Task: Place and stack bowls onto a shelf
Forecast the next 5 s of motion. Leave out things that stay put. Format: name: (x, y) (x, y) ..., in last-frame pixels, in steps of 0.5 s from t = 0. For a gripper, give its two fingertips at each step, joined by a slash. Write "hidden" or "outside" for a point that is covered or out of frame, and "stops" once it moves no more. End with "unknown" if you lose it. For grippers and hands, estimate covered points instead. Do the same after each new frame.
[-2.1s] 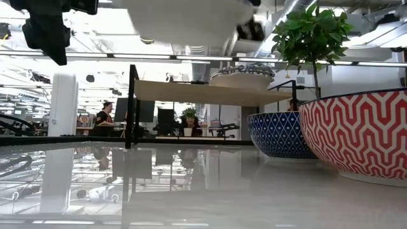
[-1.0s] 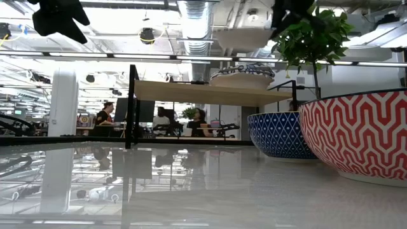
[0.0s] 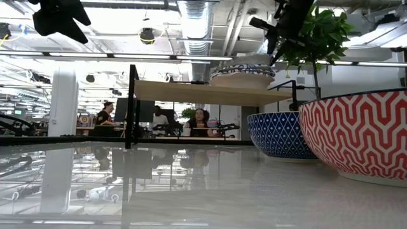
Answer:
orange patterned bowl: hidden hidden hidden hidden hidden hidden hidden hidden hidden (178, 22) (175, 42)
robot's right gripper: (266, 65)/(270, 67) (261, 58)/(273, 65) (256, 40)/(267, 48) (323, 59)/(336, 59) (335, 111)/(355, 111) (332, 139)/(350, 140) (336, 140)/(338, 140) (315, 110)/(316, 110) (239, 21)/(241, 23) (189, 46)/(190, 47) (185, 72)/(186, 73)

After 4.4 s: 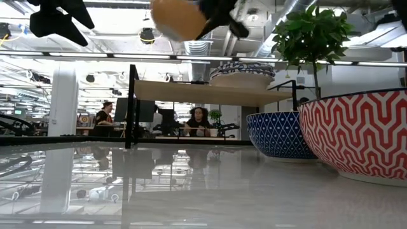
orange patterned bowl: (179, 18) (176, 38) (173, 58) (171, 70) stops
red patterned bowl: (376, 135) (376, 135) (376, 135) (376, 135) (376, 135) (376, 135) (376, 135) (376, 135) (376, 135) (376, 135) (369, 130)
robot's left gripper: (88, 45)/(93, 30) (88, 45)/(94, 30) (89, 45)/(96, 30) (90, 44)/(96, 30) (90, 44)/(97, 30) (91, 44)/(98, 30) (89, 45)/(95, 31) (87, 46)/(93, 32) (86, 47)/(92, 33) (82, 50)/(87, 37) (83, 49)/(89, 37)
robot's right gripper: (194, 37)/(196, 39) (183, 66)/(185, 66) (187, 80)/(189, 81) (185, 80)/(194, 84) (180, 74)/(195, 82) (197, 44)/(210, 53) outside/(280, 3) outside outside outside outside

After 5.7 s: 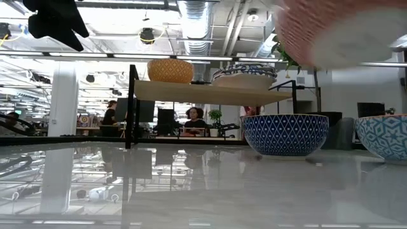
red patterned bowl: (343, 20) (213, 15) (186, 14) (174, 34) (172, 43) (175, 50) (176, 60) (175, 63) (170, 63) stops
robot's left gripper: (83, 50)/(88, 38) (82, 50)/(86, 38) (88, 48)/(93, 38) (84, 53)/(93, 44) (84, 55)/(95, 47) stops
robot's right gripper: outside (218, 3)/(217, 5) (185, 11)/(184, 12) (176, 48)/(175, 48) (177, 50)/(176, 49) (182, 59)/(181, 58) (182, 67)/(181, 67) (183, 62)/(180, 60) (177, 35)/(175, 34) (176, 35)/(176, 35) (190, 21)/(190, 21)

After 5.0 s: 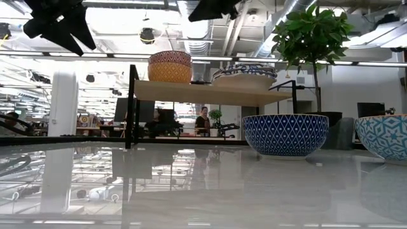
dark blue patterned bowl: (286, 135) (286, 135) (286, 135) (286, 135) (286, 135) (286, 135) (295, 135) hidden hidden (177, 3) (174, 25)
robot's right gripper: (190, 21)/(190, 21) (182, 39)/(182, 39) (183, 50)/(183, 50) (194, 35)/(194, 35) (267, 40)/(272, 46) (297, 114)/(303, 119) (301, 141)/(302, 142) (264, 65)/(264, 67) outside (191, 14)/(192, 15) (183, 40)/(184, 41)

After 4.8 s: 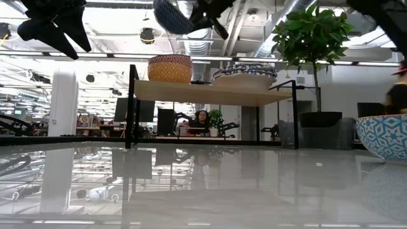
dark blue patterned bowl: (174, 17) (174, 38) (176, 39) (173, 49) (174, 57) stops
robot's right gripper: (183, 30)/(184, 31) (185, 50)/(186, 51) (188, 52)/(189, 53) (185, 62)/(186, 62) (189, 63)/(190, 65) (185, 60)/(189, 64) (179, 52)/(187, 62) (181, 40)/(188, 50) (184, 47)/(184, 47) stops

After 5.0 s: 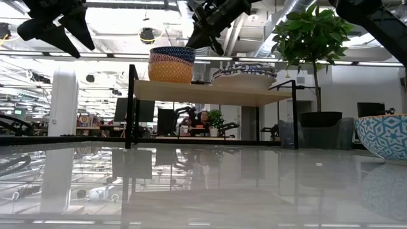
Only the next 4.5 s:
robot's right gripper: (185, 49)/(185, 50) (186, 50)/(187, 51) (186, 50)/(187, 51) (184, 58)/(184, 58) (177, 37)/(178, 38) (155, 26)/(155, 26) (153, 25)/(153, 26) (147, 39)/(147, 40) (166, 19)/(166, 19) (151, 26)/(151, 27)

